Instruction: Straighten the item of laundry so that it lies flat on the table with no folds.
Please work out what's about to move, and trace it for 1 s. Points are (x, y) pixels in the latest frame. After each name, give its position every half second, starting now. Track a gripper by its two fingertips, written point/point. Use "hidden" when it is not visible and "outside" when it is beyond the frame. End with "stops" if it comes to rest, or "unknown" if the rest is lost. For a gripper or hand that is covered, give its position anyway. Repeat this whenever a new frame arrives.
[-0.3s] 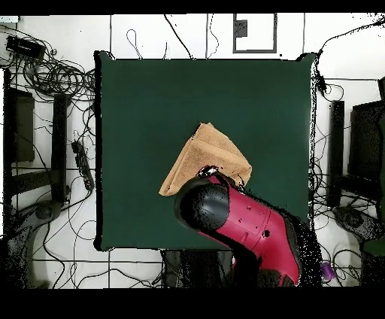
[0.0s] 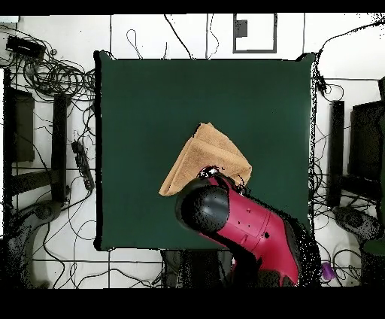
gripper: (229, 176)/(229, 176) (238, 169)/(238, 169) (248, 156)/(248, 156)

